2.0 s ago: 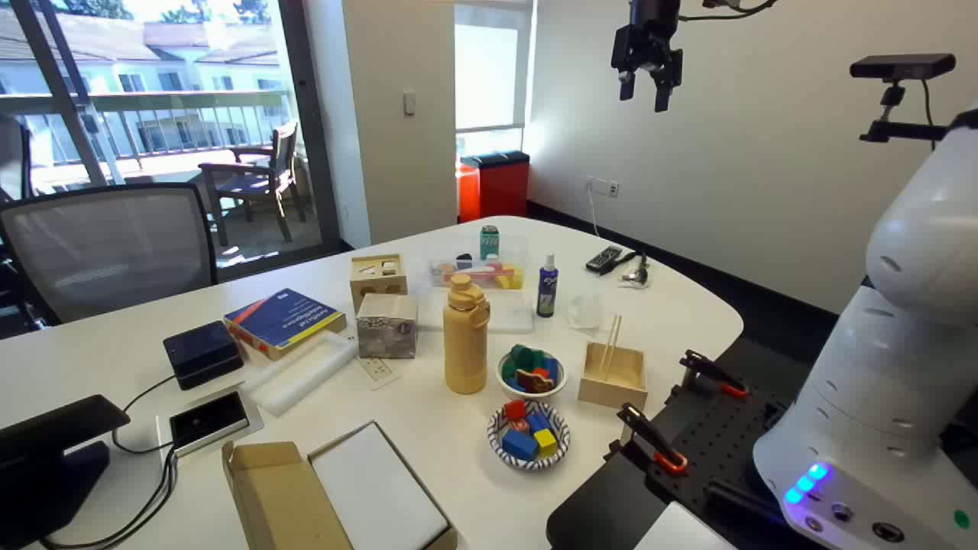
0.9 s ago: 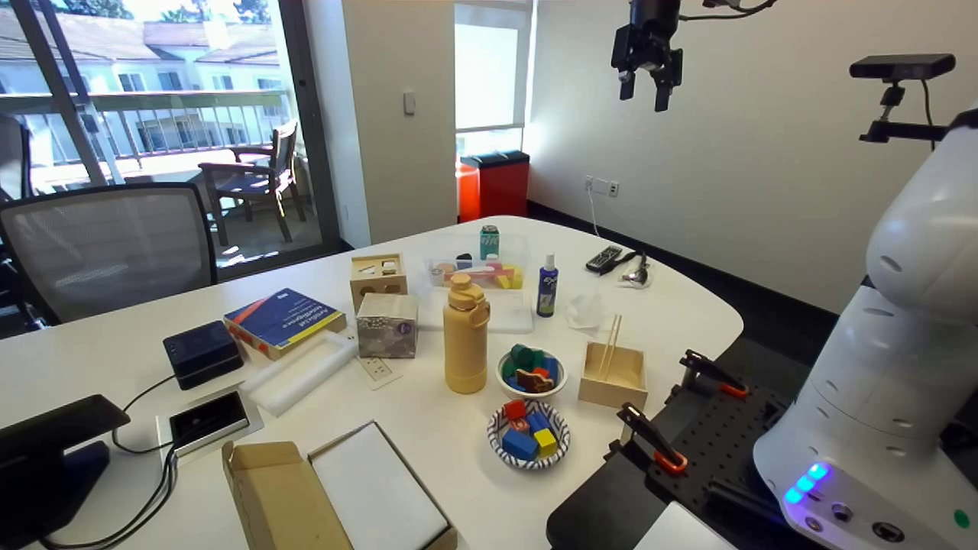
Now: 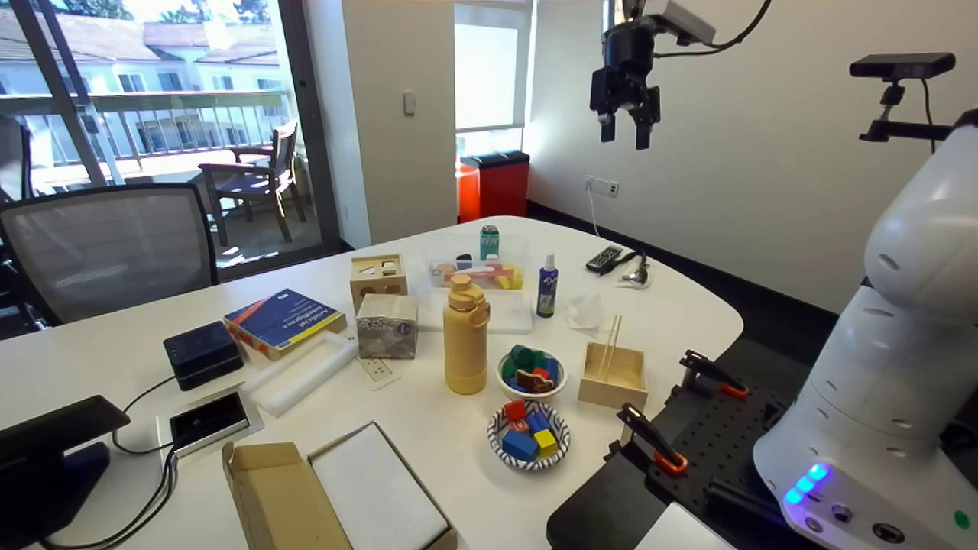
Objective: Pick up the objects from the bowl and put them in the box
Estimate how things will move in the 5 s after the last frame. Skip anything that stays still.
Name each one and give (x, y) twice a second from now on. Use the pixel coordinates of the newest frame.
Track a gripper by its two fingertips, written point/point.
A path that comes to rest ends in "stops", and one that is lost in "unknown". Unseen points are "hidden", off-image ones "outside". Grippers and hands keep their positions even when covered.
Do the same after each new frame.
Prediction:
brown wedge-shaped toy: (529, 379) (529, 379) (529, 379) (529, 379) (530, 379) (530, 379) (530, 380) (529, 380) (529, 380) (521, 358) (561, 327)
gripper: (639, 151)/(608, 144) (610, 239)/(574, 238) (593, 318)/(555, 322) (581, 357)/(544, 367) (566, 368)/(532, 380) (552, 372)/(520, 384) (547, 376)/(520, 387) (540, 384)/(531, 387) (539, 386)/(534, 388) (534, 365)/(529, 367) (573, 332)/(567, 333)

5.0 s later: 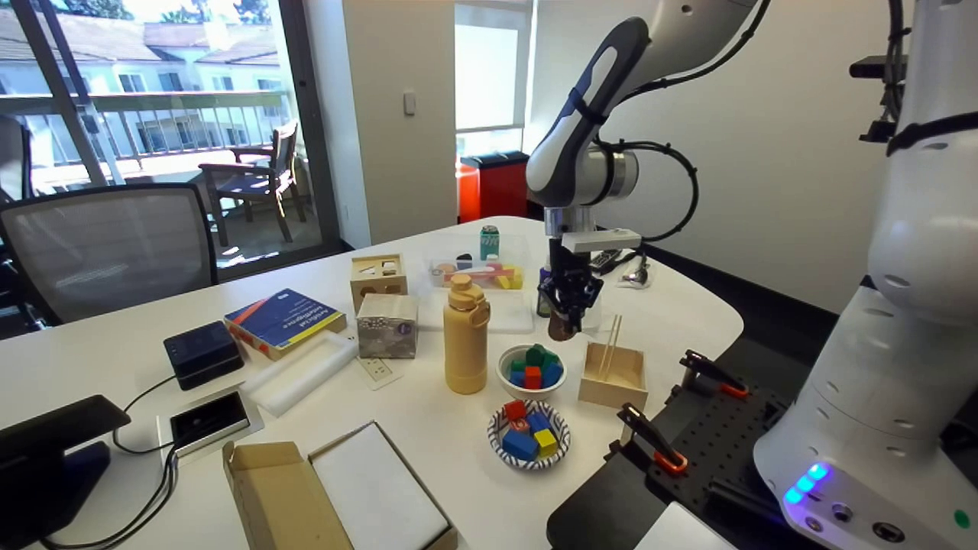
brown wedge-shaped toy: (561, 327) (589, 344) (617, 361) (604, 359) (604, 374) stops
wooden chopstick: (607, 350) (607, 351) (607, 351) (610, 352) (622, 354) (629, 356) stops
wooden chopstick: (611, 350) (611, 351) (611, 351) (615, 352) (625, 354) (634, 358) stops
gripper: (573, 332)/(567, 333) (628, 343)/(622, 344) (628, 363)/(621, 364) (611, 360)/(605, 361) (612, 363)/(595, 365) (588, 338)/(550, 342) (571, 348)/(531, 354) (562, 361)/(524, 368) (557, 369)/(522, 375) (539, 367)/(522, 369) (537, 367)/(522, 370)

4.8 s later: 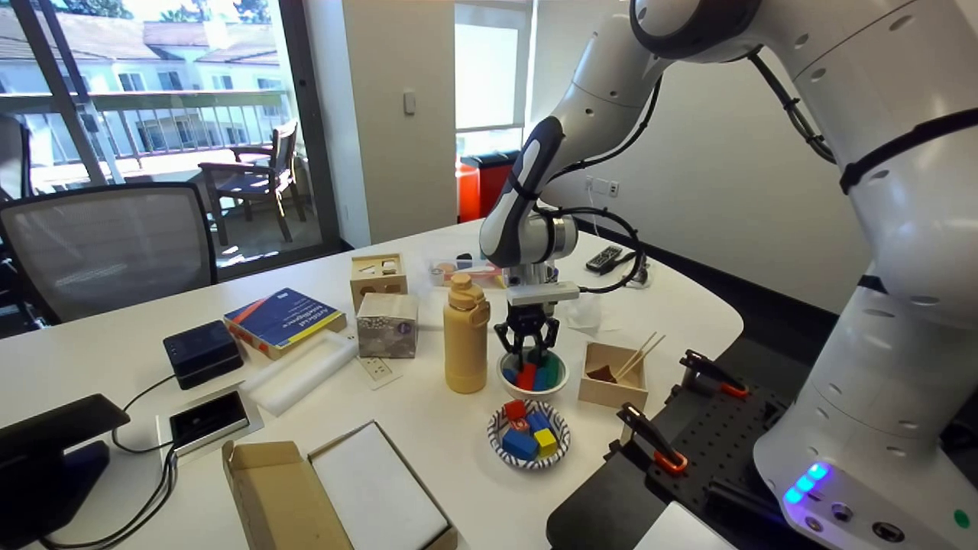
long red block: (526, 377) (526, 377) (526, 378) (527, 379) (527, 379) (527, 379) (529, 379) (530, 378) (525, 367) (525, 356) (533, 360)
long blue block: (541, 377) (541, 377) (542, 378) (542, 379) (542, 379) (542, 379) (543, 378) (544, 377) (538, 366) (539, 354) (547, 358)
gripper: (537, 367)/(522, 370) (537, 367)/(521, 369) (533, 354)/(517, 356) (548, 353)/(519, 356) (560, 370)/(520, 375) (555, 373)/(516, 378) (557, 381)/(520, 386) (553, 388)/(526, 392) (548, 378)/(521, 381) (543, 351)/(516, 354) (559, 363)/(529, 365)

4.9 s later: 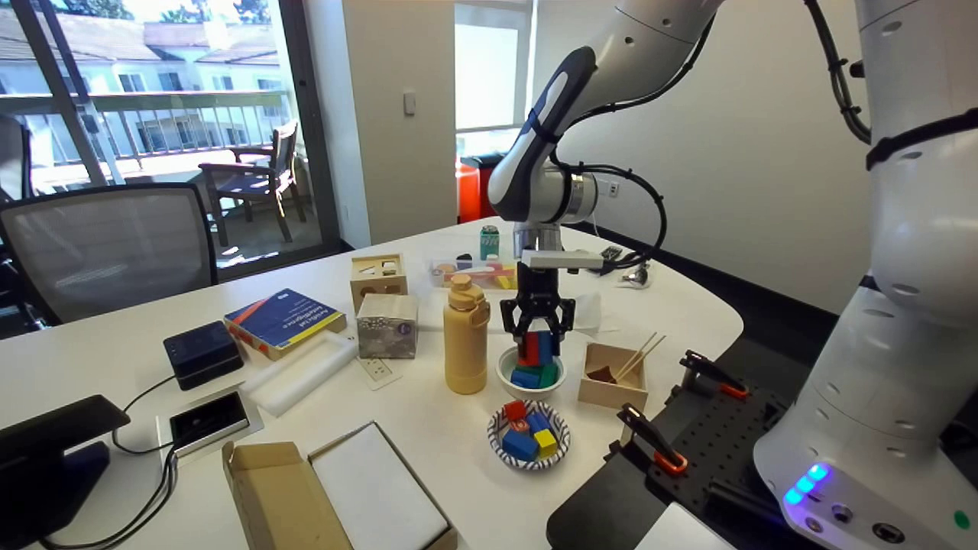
long red block: (530, 350) (539, 388) (542, 418) (530, 425) (525, 425) (524, 422) (526, 421) (527, 420) (527, 420) (530, 424) (534, 430)
long blue block: (544, 348) (554, 386) (557, 417) (547, 425) (547, 428) (548, 428) (550, 428) stops
gripper: (554, 355)/(525, 357) (569, 398)/(538, 400) (568, 426)/(537, 429) (556, 432)/(525, 434) (557, 424)/(515, 427) (564, 416)/(522, 417) (576, 412)/(536, 412) (581, 413)/(541, 413) (588, 419)/(548, 420) (584, 422)/(544, 425) (575, 428)/(558, 429)

